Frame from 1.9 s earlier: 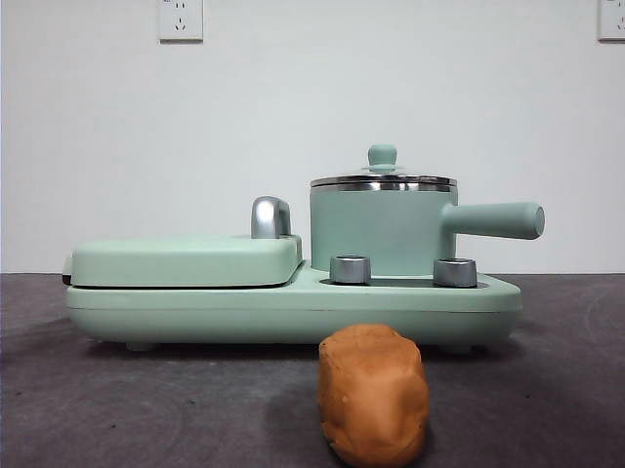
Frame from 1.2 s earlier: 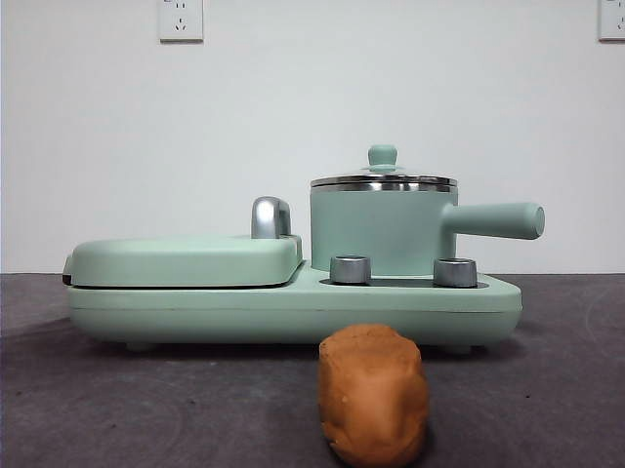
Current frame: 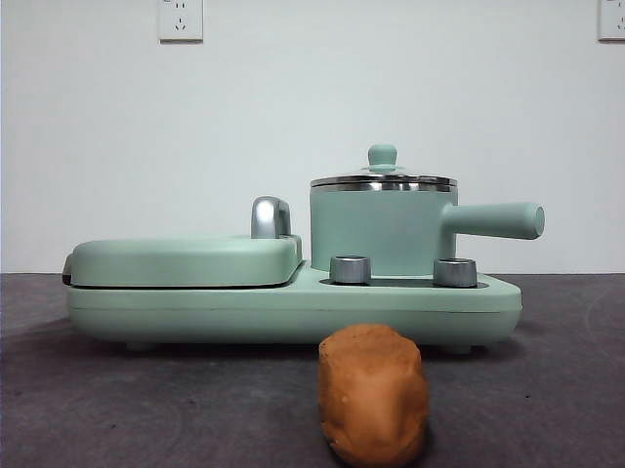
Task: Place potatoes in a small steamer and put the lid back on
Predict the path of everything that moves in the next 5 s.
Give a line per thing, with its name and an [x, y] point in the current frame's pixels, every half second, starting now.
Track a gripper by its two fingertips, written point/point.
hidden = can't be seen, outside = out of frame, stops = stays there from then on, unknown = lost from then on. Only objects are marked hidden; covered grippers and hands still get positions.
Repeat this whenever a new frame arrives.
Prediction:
glass lid with green knob: [384, 173] [384, 173] [384, 173] [384, 173] [384, 173] [384, 173] [384, 173] [384, 173] [386, 169] [369, 111] [302, 64]
left gripper: outside [159, 26]/[184, 0] [222, 32]/[259, 0] [302, 63]/[356, 33] [348, 114]/[405, 96] [362, 156]/[418, 149] [369, 167]/[416, 163] [376, 166]/[407, 162] [380, 163]/[404, 159] [362, 100]/[386, 93] [298, 42]/[322, 36]

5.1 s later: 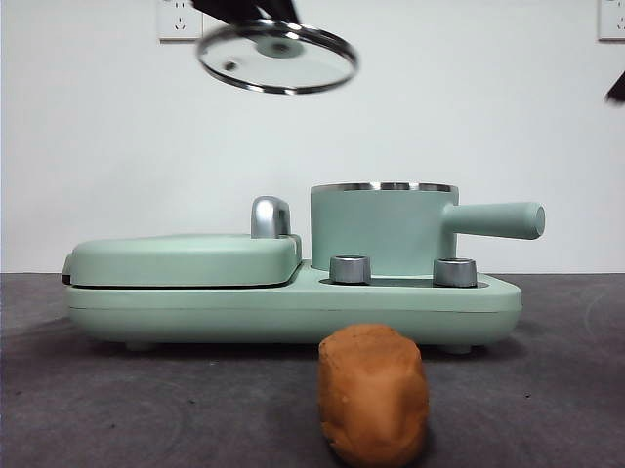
orange-brown potato: [373, 395] [373, 395] [373, 395] [358, 293] [393, 126] hidden hidden hidden hidden hidden hidden
glass lid with green knob: [278, 56] [212, 36] [198, 7] [195, 8] [193, 10] [193, 12] [201, 10] [253, 25] [357, 99] [387, 131] [390, 153]
left gripper: [275, 29]/[299, 24] outside outside outside outside outside outside outside [353, 82]/[376, 76] [381, 118]/[404, 113] [383, 140]/[407, 137]
right gripper: [527, 0]/[607, 100] [358, 152]/[483, 221] [267, 361]/[417, 365] [305, 302]/[399, 275] [365, 133]/[419, 127] [357, 186]/[416, 190] [369, 112]/[441, 127] [420, 0]/[488, 4] outside outside outside

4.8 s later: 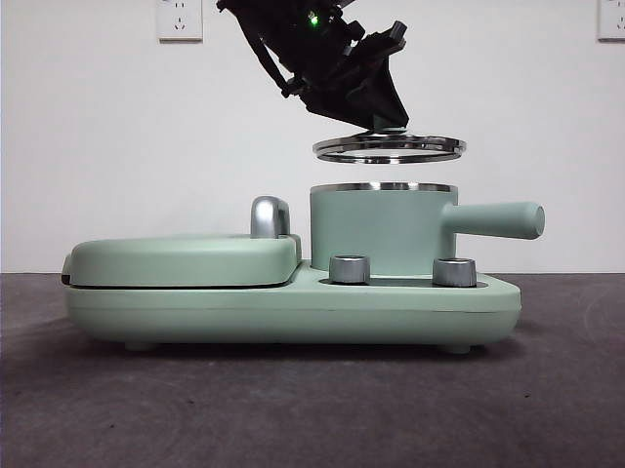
glass lid with green knob: [390, 143] [390, 164] [384, 164] [380, 166] [385, 173] stops
left gripper: [383, 131]/[406, 127] [384, 152]/[407, 148] [377, 153]/[401, 149] [373, 156]/[397, 152] [378, 167]/[401, 162] [378, 167]/[401, 163] [374, 167]/[409, 162] [365, 150]/[419, 133] [323, 83]/[380, 47] outside outside

